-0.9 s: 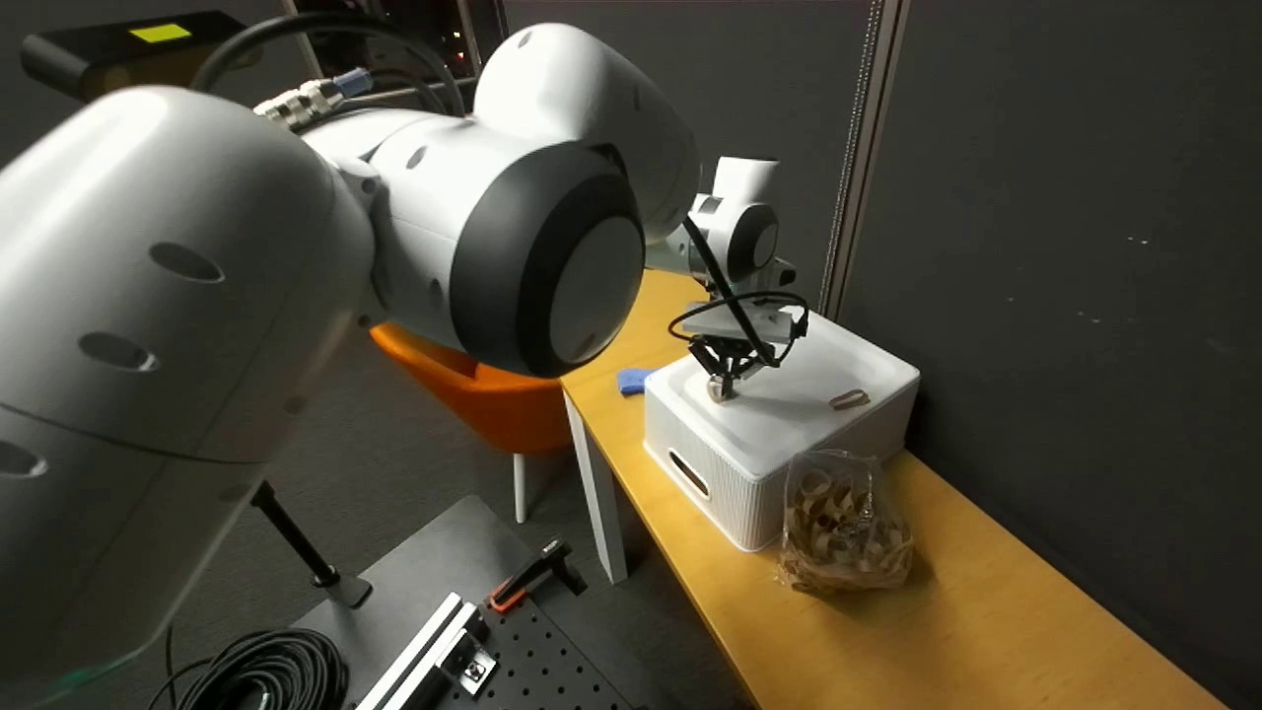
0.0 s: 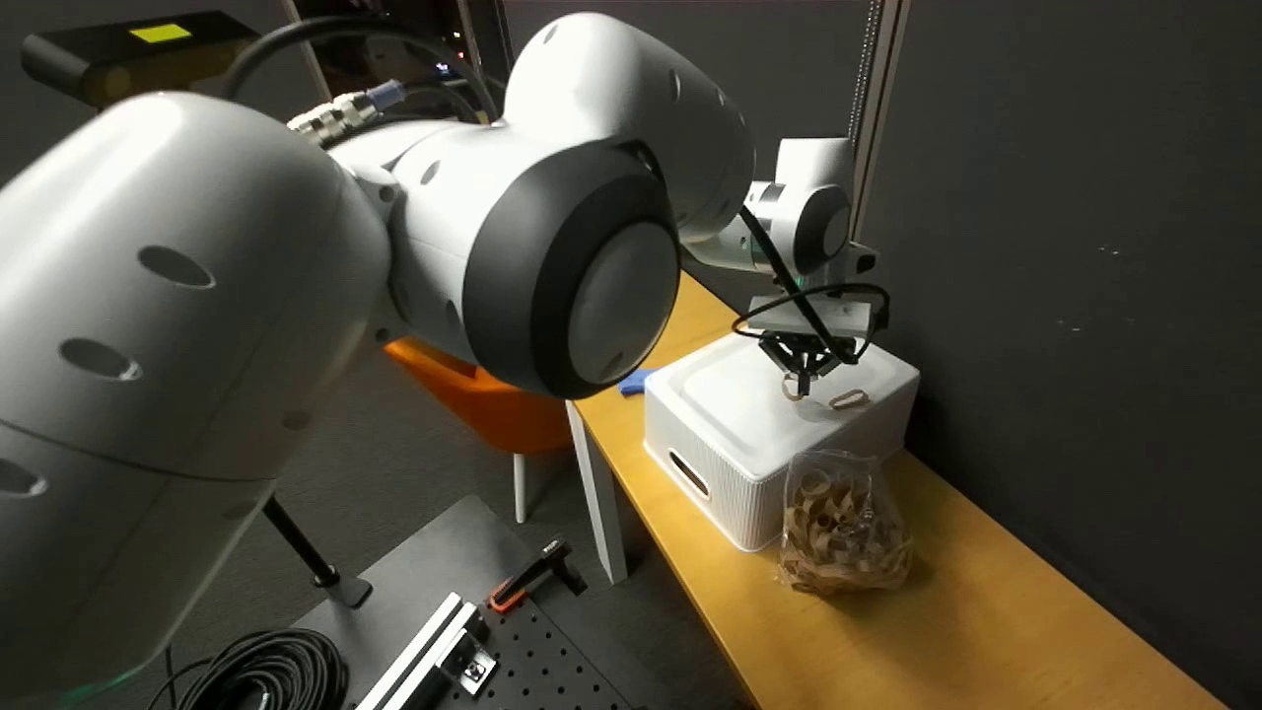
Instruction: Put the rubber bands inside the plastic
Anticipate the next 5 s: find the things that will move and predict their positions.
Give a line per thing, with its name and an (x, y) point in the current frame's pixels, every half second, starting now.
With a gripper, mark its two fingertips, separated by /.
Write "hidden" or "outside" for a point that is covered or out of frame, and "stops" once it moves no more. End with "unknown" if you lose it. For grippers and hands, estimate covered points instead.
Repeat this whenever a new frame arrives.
tan rubber band: (795, 389) (811, 402) (812, 404) (814, 404) (820, 404) (822, 402) (815, 384) (800, 377) (800, 435) (806, 471) (812, 475)
tan rubber band: (850, 398) (850, 398) (850, 398) (849, 399) (848, 400) (848, 399) (841, 387) (830, 384) (831, 445) (837, 482) (843, 486)
gripper: (805, 392)/(804, 392) (826, 406)/(823, 406) (841, 404)/(816, 401) (848, 406)/(820, 404) (844, 411)/(825, 409) (836, 407)/(834, 407) (831, 388)/(829, 388) (815, 375)/(813, 375) (805, 426)/(803, 426) (854, 518)/(851, 517) (845, 515)/(842, 514)

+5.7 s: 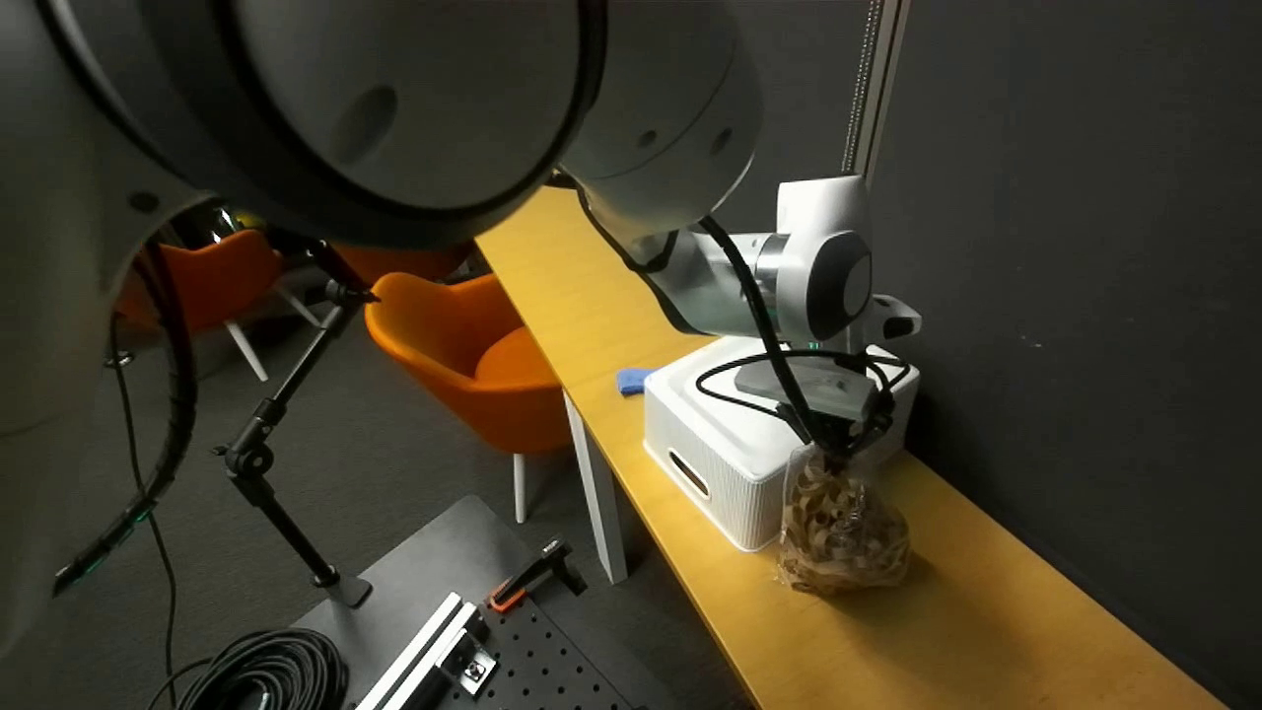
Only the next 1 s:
gripper: (837, 471)/(834, 470) (841, 467)/(821, 462) (861, 449)/(802, 434)

